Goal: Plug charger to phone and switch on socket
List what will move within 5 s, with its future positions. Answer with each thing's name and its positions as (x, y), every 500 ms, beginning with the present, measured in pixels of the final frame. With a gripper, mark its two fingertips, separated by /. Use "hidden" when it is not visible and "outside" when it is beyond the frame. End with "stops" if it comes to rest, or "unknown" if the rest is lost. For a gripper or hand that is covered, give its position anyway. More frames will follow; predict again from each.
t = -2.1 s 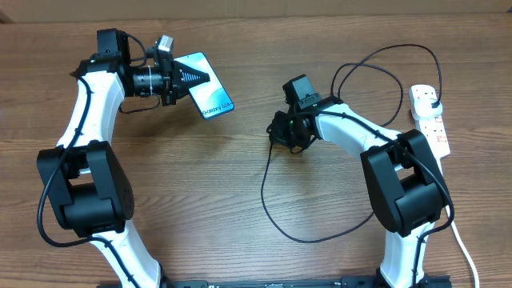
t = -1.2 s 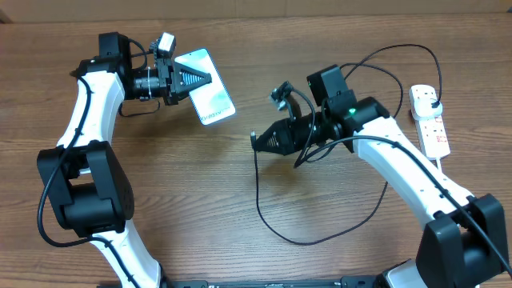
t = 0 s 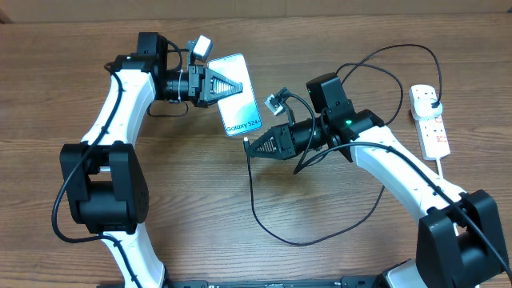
Galaxy smartphone: (235, 94) (235, 95) (238, 97) (240, 99) (245, 101) (246, 102) (246, 102) (245, 100) (242, 94) (233, 89) (223, 85)
robot's left gripper: (241, 87)/(241, 87) (242, 87)/(242, 87) (246, 92)/(246, 91) (248, 91)/(248, 91) (253, 94)/(253, 94) (254, 94)/(254, 94) (254, 94)/(254, 94) (252, 93)/(252, 93) (252, 87)/(252, 87) (239, 80)/(239, 80) (226, 77)/(226, 77)
robot's right gripper: (250, 151)/(250, 151) (250, 150)/(250, 150) (254, 148)/(254, 148) (258, 157)/(258, 157) (256, 156)/(256, 156) (262, 153)/(262, 153) (263, 152)/(263, 152) (262, 149)/(262, 149) (263, 147)/(263, 147) (273, 143)/(273, 143) (270, 150)/(270, 150)

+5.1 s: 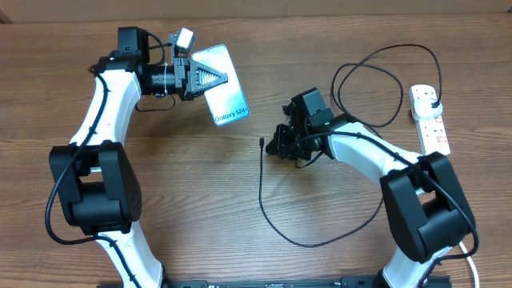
robot's right gripper: (268, 149)/(270, 150) (254, 148)/(265, 151) (253, 155)/(254, 156) (251, 151)/(251, 151) (250, 148)/(250, 148) (246, 147)/(246, 147) (245, 148)/(245, 148) (244, 147)/(244, 147) (245, 145)/(245, 145) stops

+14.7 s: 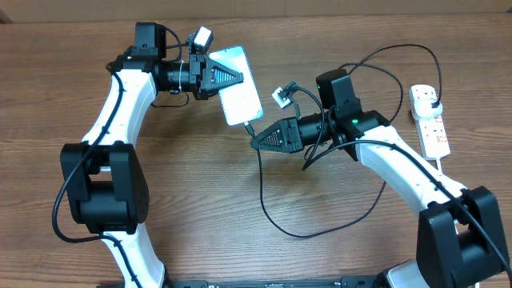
robot's right gripper: (254, 143)/(254, 143) (256, 141)/(256, 141) (255, 142)/(255, 142) (250, 142)/(250, 142) (250, 139)/(250, 139) (250, 139)/(250, 139) stops

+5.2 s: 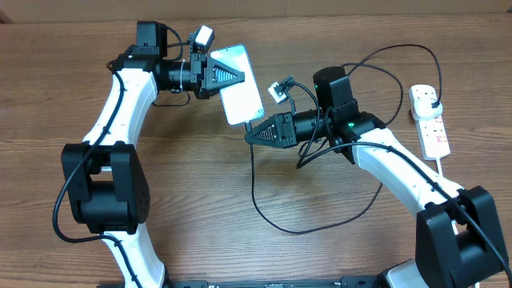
Galaxy smartphone: (238, 85) (238, 83) (238, 83) (240, 84) (243, 91) (241, 101) (227, 128) (223, 145) stops
black charger cable: (348, 137) (349, 136) (349, 136) (349, 137) (349, 139) (349, 142) (343, 149) (342, 154) stops
robot's left gripper: (244, 77)/(244, 77) (245, 77)/(245, 77) (245, 77)/(245, 76) (246, 77)/(246, 77) (251, 80)/(251, 80) (247, 96)/(247, 96) (227, 124)/(227, 124) (228, 140)/(229, 140) (225, 141)/(231, 138) (223, 142)/(233, 138) (206, 138)/(220, 135)
robot's right gripper: (249, 136)/(249, 136) (250, 135)/(250, 135) (251, 134)/(251, 134) (251, 135)/(251, 135) (255, 128)/(259, 127) (256, 130)/(264, 129) (262, 133)/(276, 135) (268, 139)/(285, 140) (265, 142)/(283, 141) stops

